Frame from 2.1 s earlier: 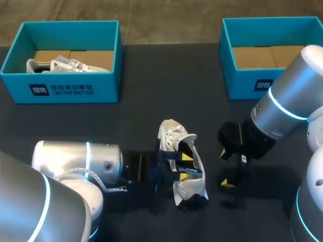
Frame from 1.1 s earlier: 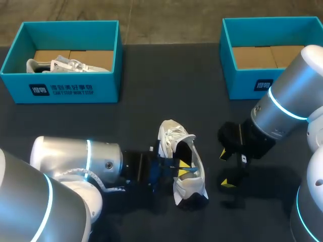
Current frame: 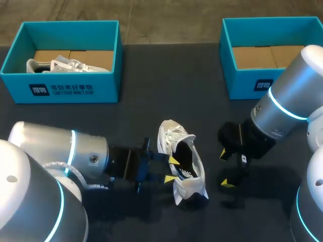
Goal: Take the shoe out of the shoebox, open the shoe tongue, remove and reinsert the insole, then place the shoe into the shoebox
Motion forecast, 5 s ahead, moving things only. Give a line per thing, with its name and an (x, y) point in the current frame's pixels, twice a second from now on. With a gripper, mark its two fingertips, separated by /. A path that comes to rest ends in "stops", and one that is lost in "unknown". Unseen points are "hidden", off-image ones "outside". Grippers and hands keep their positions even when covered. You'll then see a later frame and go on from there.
robot's left gripper: (177, 165)/(175, 176) (171, 164)/(171, 165) (169, 163)/(169, 163) (164, 171)/(163, 171) (171, 169)/(170, 170) (173, 171)/(173, 171) (177, 172)/(177, 172) (179, 174)/(178, 174) (179, 178)/(178, 177) (181, 185)/(180, 185) (183, 187)/(182, 187)
robot's right gripper: (225, 185)/(223, 161) (225, 185)/(223, 161) (225, 185)/(223, 161) (244, 180)/(243, 157) (269, 176)/(265, 152) (274, 175)/(270, 151) (292, 169)/(287, 147) stops

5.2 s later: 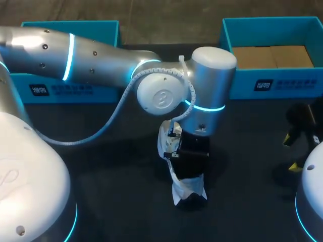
robot's left gripper: (182, 185)/(182, 185) (180, 181)/(179, 181) (181, 189)/(180, 189) (183, 185)/(182, 185) (176, 180)/(175, 180) (177, 184)/(176, 184) (182, 180)/(181, 180) (186, 186)/(186, 186) (185, 184)/(184, 184) (186, 178)/(186, 178) (179, 184)/(178, 184)

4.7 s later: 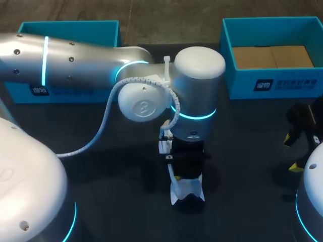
robot's left gripper: (181, 180)/(180, 180) (179, 187)/(178, 187) (182, 185)/(182, 185) (182, 171)/(181, 171) (181, 168)/(177, 169) (192, 168)/(167, 170) (191, 162)/(164, 166) (191, 151)/(163, 156) (194, 144)/(166, 149) (185, 140)/(166, 142) (177, 152)/(167, 152)

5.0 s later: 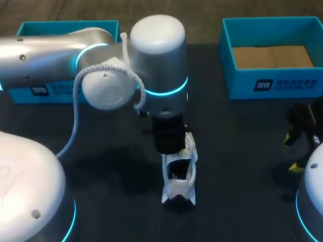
robot's left gripper: (177, 152)/(167, 152) (181, 154)/(172, 154) (180, 160)/(170, 161) (183, 158)/(161, 163) (179, 154)/(147, 163) (188, 163)/(163, 179) (181, 165)/(168, 188) (182, 176)/(175, 203) (181, 181)/(176, 208) (177, 185)/(176, 212) (177, 195)/(177, 209)

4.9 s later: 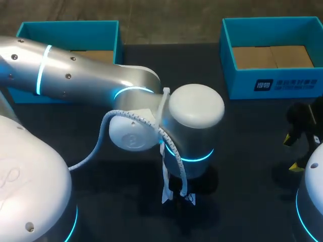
white sneaker: (179, 164) (177, 147) (175, 131) (154, 93) (123, 52) (96, 28) (93, 24) (84, 12) (75, 4) (67, 7) (60, 7)
robot's left gripper: (177, 194)/(177, 210) (179, 195)/(179, 201) (177, 173)/(177, 179) (156, 128)/(156, 132) (121, 80)/(121, 84) (89, 48)/(89, 51) (90, 48)/(90, 51) (77, 30)/(77, 33) (60, 18)/(58, 20) (39, 19)/(35, 21) (21, 20)/(17, 22)

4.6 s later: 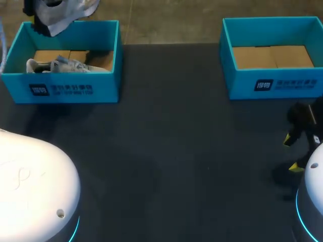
white sneaker: (66, 7) (59, 7) (52, 6) (46, 4) (41, 3) (46, 8) (53, 21) (56, 31) (60, 37) (67, 39) (72, 43)
robot's left gripper: (36, 20)/(32, 22) (16, 18)/(11, 19) (14, 16)/(9, 17) (6, 9)/(0, 9) outside (3, 4)/outside (12, 21)/(7, 20) (15, 29)/(10, 28) (17, 30)/(13, 30) (28, 34)/(23, 33) (35, 39)/(30, 38)

